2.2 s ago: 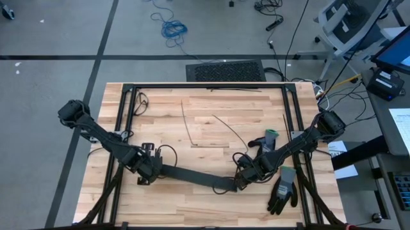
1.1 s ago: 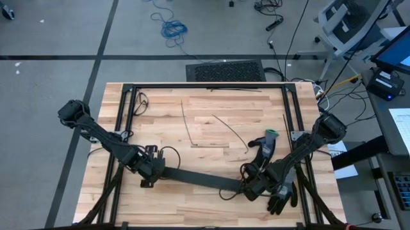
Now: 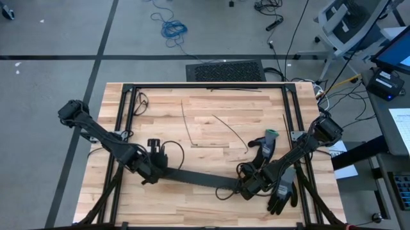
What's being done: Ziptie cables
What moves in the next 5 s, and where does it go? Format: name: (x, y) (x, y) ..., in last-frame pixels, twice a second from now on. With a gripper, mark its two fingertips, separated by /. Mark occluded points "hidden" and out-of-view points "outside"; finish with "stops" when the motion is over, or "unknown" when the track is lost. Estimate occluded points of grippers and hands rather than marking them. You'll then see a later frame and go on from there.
black slotted cable duct: (200, 179) (199, 178) (199, 178) (197, 176) (195, 173) stops
robot's left gripper: (164, 160)/(164, 160) (148, 172)/(148, 172) (149, 178)/(149, 178) (150, 176)/(150, 176) (153, 184)/(153, 184) (155, 137)/(155, 137) (151, 142)/(151, 142) (161, 139)/(161, 139) (166, 138)/(166, 138) (165, 131)/(165, 131) (161, 123)/(161, 123)
robot's right gripper: (242, 186)/(242, 186) (244, 181)/(244, 181) (248, 203)/(248, 203) (231, 187)/(231, 187) (230, 186)/(230, 186) (244, 140)/(244, 140) (272, 123)/(272, 123) (288, 119)/(288, 119) (284, 133)/(284, 133) (283, 116)/(283, 116) (275, 136)/(275, 136)

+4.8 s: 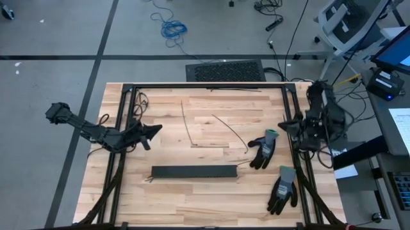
robot's left gripper: (164, 127)/(164, 127) (160, 121)/(160, 121) (160, 121)/(160, 121) (160, 122)/(160, 122) (160, 122)/(160, 122) (164, 159)/(164, 159) (168, 150)/(168, 150) (169, 143)/(169, 143) (169, 139)/(169, 139) (169, 143)/(169, 143) (168, 144)/(168, 144)
robot's right gripper: (279, 124)/(279, 124) (272, 144)/(272, 144) (266, 129)/(266, 129) (280, 106)/(280, 106) (295, 101)/(295, 101) (297, 100)/(297, 100) (296, 101)/(296, 101) (294, 101)/(294, 101) (289, 101)/(289, 101) (265, 111)/(265, 111) (273, 107)/(273, 107)

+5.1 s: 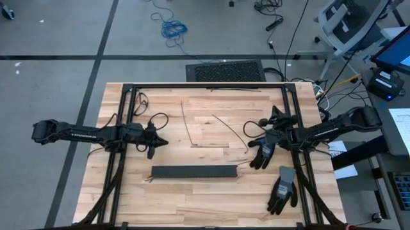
robot's right gripper: (273, 106)/(273, 106) (260, 114)/(260, 114) (264, 108)/(264, 108) (274, 101)/(274, 101) (261, 119)/(261, 119) (257, 135)/(257, 135) stops

